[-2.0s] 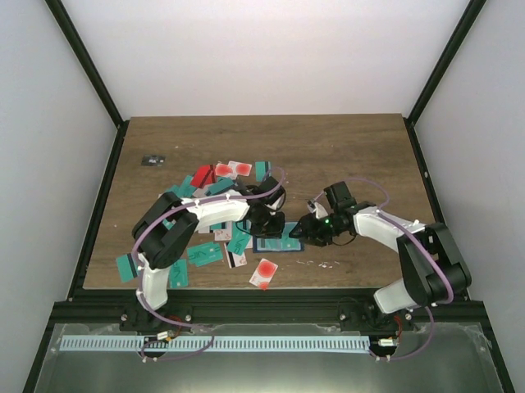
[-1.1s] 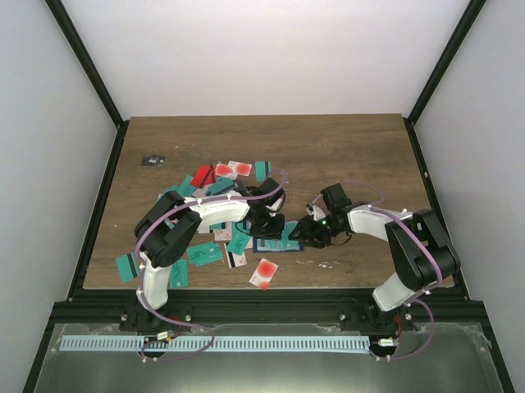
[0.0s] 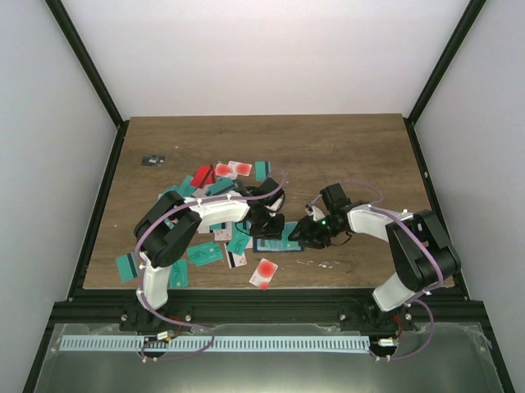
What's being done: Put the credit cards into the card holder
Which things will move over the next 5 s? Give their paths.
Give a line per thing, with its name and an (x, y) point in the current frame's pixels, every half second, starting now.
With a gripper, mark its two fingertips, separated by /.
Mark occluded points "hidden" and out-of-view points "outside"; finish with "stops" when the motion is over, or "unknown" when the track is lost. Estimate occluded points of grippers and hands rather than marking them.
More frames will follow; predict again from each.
teal card: (290, 236) (286, 235) (274, 234) (267, 236) stops
robot's left gripper: (280, 238)/(280, 238) (280, 237)/(280, 237) (271, 218)/(272, 217) (244, 229)/(246, 229) (244, 255)/(250, 254) (251, 259)/(258, 259) (261, 266)/(267, 266) (267, 271)/(272, 271) (267, 271)/(272, 272) (261, 276)/(265, 276) (259, 280)/(263, 279)
robot's right gripper: (288, 239)/(298, 244) (284, 235)/(294, 240) (276, 233)/(286, 237) (251, 228)/(260, 231) (276, 251)/(288, 256) (281, 277)/(293, 285) (276, 283)/(288, 292) (271, 285)/(284, 294) (270, 285)/(282, 294) (265, 285)/(274, 293) (265, 286)/(270, 290)

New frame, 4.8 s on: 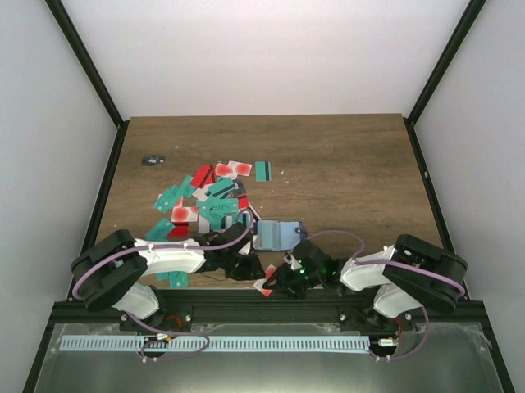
white card with red circles: (268, 280) (268, 280) (271, 255) (277, 238) (283, 231) (282, 232) (281, 233) (279, 234) (278, 236) (276, 235) (272, 232)
robot's left gripper: (260, 278)/(265, 277) (258, 283)/(262, 282) (251, 274)/(256, 273) (244, 248)/(249, 247) (246, 232)/(250, 231) (248, 234)/(251, 233) (250, 236)/(253, 236) (252, 237)/(255, 236) stops
robot's right gripper: (264, 285)/(271, 291) (266, 286)/(269, 288) (269, 271)/(270, 271) (285, 241)/(286, 242) (284, 238)/(285, 238) (284, 235)/(284, 236) (283, 238)/(284, 238) (281, 240)/(281, 241) (279, 242)/(280, 242) (277, 241)/(277, 241) (273, 238)/(273, 238)

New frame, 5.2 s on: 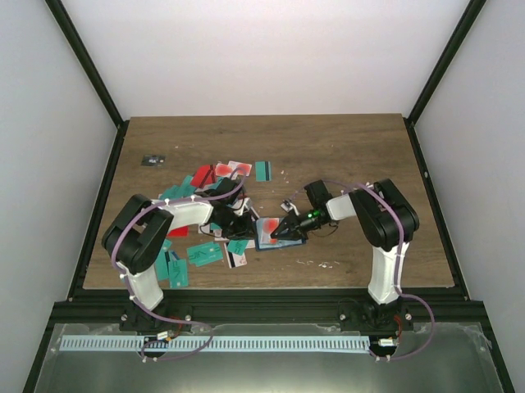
robot's left gripper: (255, 237)/(257, 236) (255, 237)/(258, 236) (257, 236)/(259, 236) (257, 236)/(259, 236) (257, 234)/(259, 233) (259, 231)/(261, 230) (260, 231)/(262, 231) (259, 233)/(261, 233) (258, 234)/(260, 234) (255, 237)/(257, 236) (241, 231)/(248, 229)
robot's right gripper: (271, 237)/(271, 238) (268, 236)/(271, 239) (269, 236)/(277, 240) (270, 236)/(281, 240) (265, 236)/(277, 240) (260, 237)/(276, 241) (259, 239)/(282, 242) (261, 237)/(284, 240) (264, 240)/(283, 242) (260, 235)/(278, 237) (261, 232)/(281, 232)

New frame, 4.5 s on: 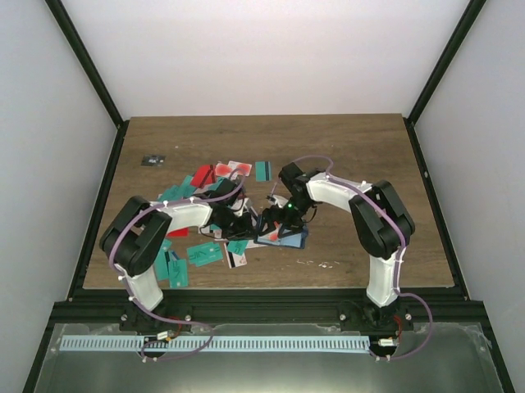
teal VIP card: (178, 273) (178, 273) (178, 273) (178, 273) (178, 273) (195, 277) (216, 280) (230, 282) stops
teal card with black stripe: (165, 265) (165, 265) (165, 265) (165, 265) hidden hidden hidden hidden (221, 264) stops
robot's left gripper: (254, 237)/(257, 236) (239, 230)/(247, 229) (203, 231)/(213, 229) (166, 253)/(184, 243) (168, 274)/(187, 259) (182, 276)/(199, 265) (207, 279)/(224, 268) (223, 278)/(239, 267) (217, 278)/(235, 269) (215, 279)/(229, 275) (217, 281)/(224, 280)
robot's right gripper: (260, 235)/(278, 237) (261, 232)/(281, 233) (271, 243)/(291, 245) (277, 252)/(295, 257) (279, 255)/(297, 260) (278, 256)/(296, 261) (278, 258)/(296, 264) (269, 269)/(286, 276) (246, 283)/(265, 289) (232, 293)/(249, 300) (230, 290)/(243, 297)

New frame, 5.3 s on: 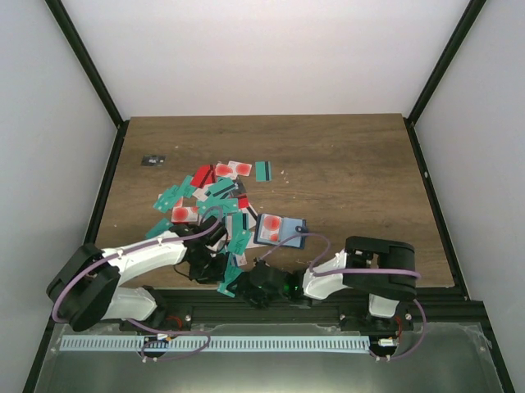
teal VIP card: (231, 282) (232, 282) (234, 282) (256, 213) (278, 190) (274, 184) (271, 179) (271, 189) (273, 215) (276, 226) (275, 229)
robot's left gripper: (218, 282)/(224, 281) (221, 284)/(226, 283) (219, 285)/(225, 283) (220, 226)/(232, 223) (244, 196)/(255, 194) (257, 180)/(261, 176) (262, 182)/(263, 179) (268, 183)/(268, 183) (268, 217)/(268, 217) (275, 228)/(275, 228) (275, 231)/(275, 231)
robot's right gripper: (227, 288)/(238, 296) (226, 288)/(234, 295) (231, 292)/(232, 293) (251, 226)/(252, 226) (278, 200)/(278, 200) (275, 197)/(275, 197) (273, 191)/(273, 191) (272, 190)/(273, 191) (297, 223)/(309, 229) (306, 230)/(319, 237) (307, 236)/(314, 240)

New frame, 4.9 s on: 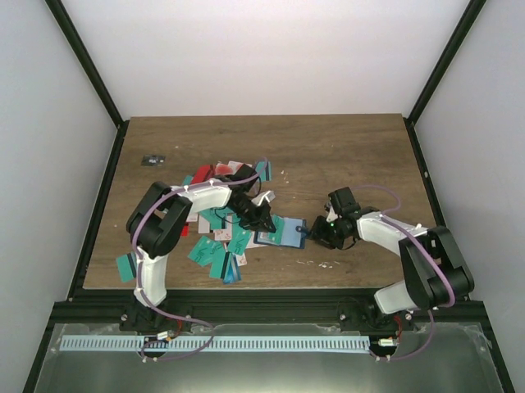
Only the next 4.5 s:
teal VIP card: (275, 229) (279, 229) (285, 228) (289, 228) (292, 229) (294, 229) (294, 230) (292, 231) (289, 231) (286, 230)
robot's left gripper: (274, 231)/(274, 231) (278, 230)/(278, 230) (283, 230)/(283, 230) (288, 229)/(288, 229) (290, 231)/(290, 231) (292, 231)/(292, 231) (291, 232)/(294, 231) (288, 233)/(298, 231) (277, 232)/(295, 230) (253, 210)/(272, 207)
robot's right gripper: (307, 236)/(315, 241) (303, 235)/(309, 238) (301, 235)/(307, 238) (301, 236)/(306, 239) (300, 236)/(305, 239) (299, 236)/(304, 239) (299, 236)/(305, 239) (301, 233)/(308, 236) (302, 226)/(314, 230) (288, 220)/(306, 222)

